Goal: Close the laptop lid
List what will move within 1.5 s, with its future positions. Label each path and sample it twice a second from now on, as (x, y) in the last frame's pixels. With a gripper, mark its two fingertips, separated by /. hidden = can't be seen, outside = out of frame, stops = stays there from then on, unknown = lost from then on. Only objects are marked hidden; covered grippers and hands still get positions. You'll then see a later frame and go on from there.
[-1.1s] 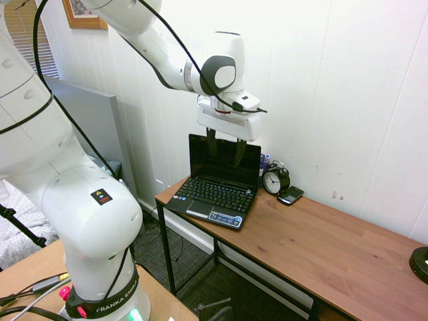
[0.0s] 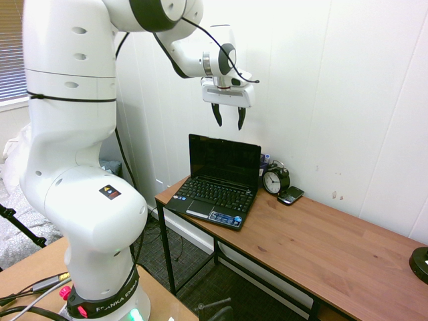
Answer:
gripper: (240, 128)/(222, 124) (236, 139)/(223, 135) (228, 147)/(223, 145) (218, 156)/(218, 156)

